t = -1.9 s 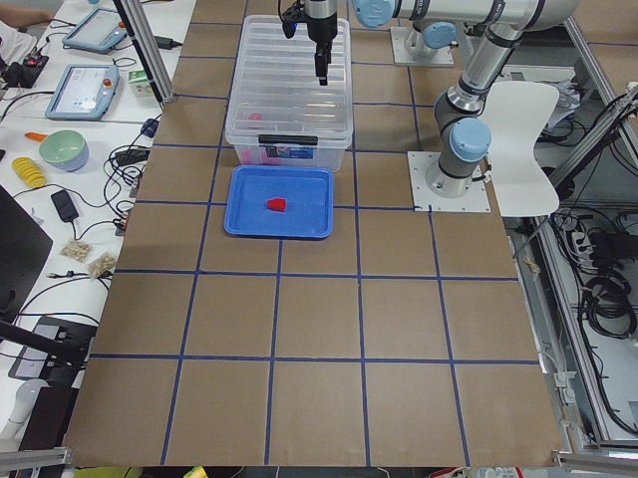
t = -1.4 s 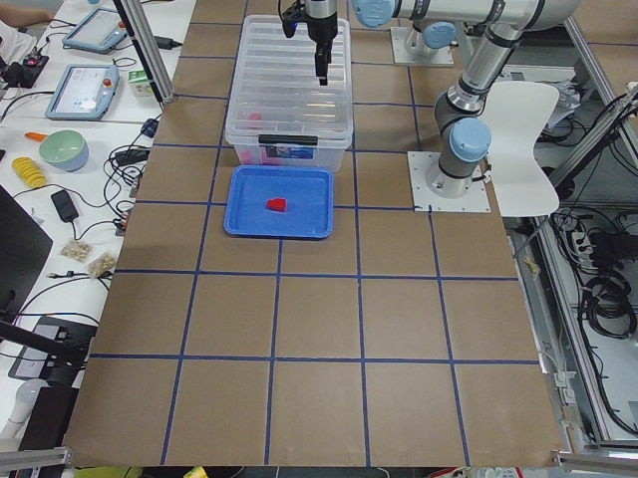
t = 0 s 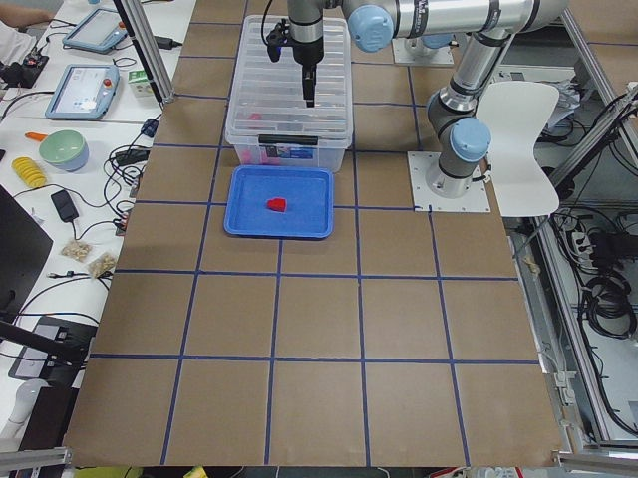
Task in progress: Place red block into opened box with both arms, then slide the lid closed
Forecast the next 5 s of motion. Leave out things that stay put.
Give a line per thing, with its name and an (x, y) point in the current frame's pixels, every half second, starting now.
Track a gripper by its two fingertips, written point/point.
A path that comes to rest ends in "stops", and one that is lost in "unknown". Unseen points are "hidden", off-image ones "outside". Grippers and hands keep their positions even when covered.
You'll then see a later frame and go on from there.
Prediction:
red block: (276, 204) (276, 204) (276, 204) (276, 204) (276, 204) (276, 204) (276, 204) (270, 197) (263, 190) (266, 168) (273, 140)
clear plastic box lid: (292, 79) (292, 76) (292, 72) (293, 64) (294, 55) (295, 45) (296, 36) (296, 32) stops
robot's left gripper: (312, 104)/(314, 82) (291, 146)/(297, 123) (277, 183)/(283, 159) (272, 198)/(278, 174) (273, 208)/(279, 185) (277, 214)/(283, 191) (277, 218)/(283, 197) (276, 212)/(279, 203) (264, 198)/(267, 190) (259, 165)/(262, 157) (264, 128)/(267, 119)
robot's right gripper: (301, 22)/(302, 8) (301, 25)/(302, 12) (300, 20)/(300, 7) (301, 12)/outside (302, 5)/outside outside outside outside outside outside outside

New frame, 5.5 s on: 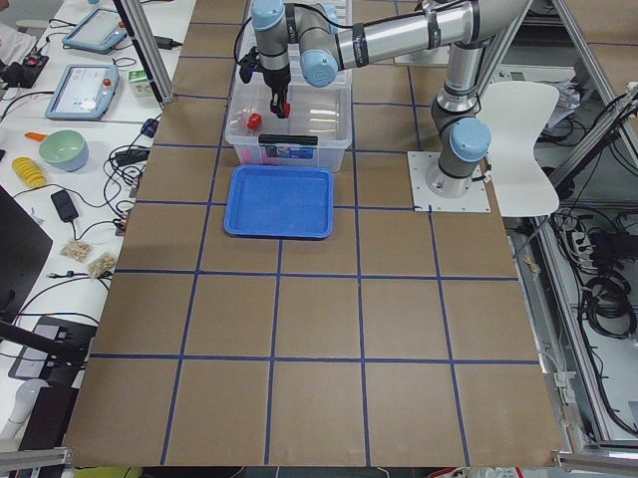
red block: (281, 110) (287, 118) (292, 127) hidden hidden hidden hidden hidden hidden hidden hidden
robot's left gripper: (283, 119)/(285, 111) (294, 125)/(296, 117) (297, 134)/(298, 126) (295, 141)/(296, 133) (296, 146)/(297, 138) (296, 150)/(297, 142) (295, 153)/(297, 139) (288, 145)/(291, 125) (288, 122)/(292, 102) (297, 98)/(301, 78) (313, 92)/(316, 72)

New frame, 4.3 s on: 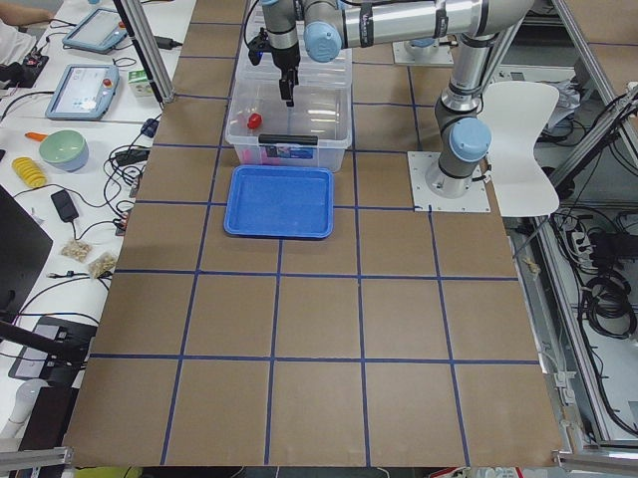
clear plastic box lid: (296, 29) (296, 29) (296, 29) (296, 30) (295, 37) (294, 44) (293, 56) (292, 68) (291, 75) stops
robot's left gripper: (292, 107)/(296, 87) (306, 92)/(310, 72) (318, 95)/(321, 75) stops
robot's right gripper: outside outside outside outside outside (309, 0)/outside (307, 7)/outside (306, 15)/(304, 3) (306, 19)/(304, 6) (305, 19)/(302, 6) outside

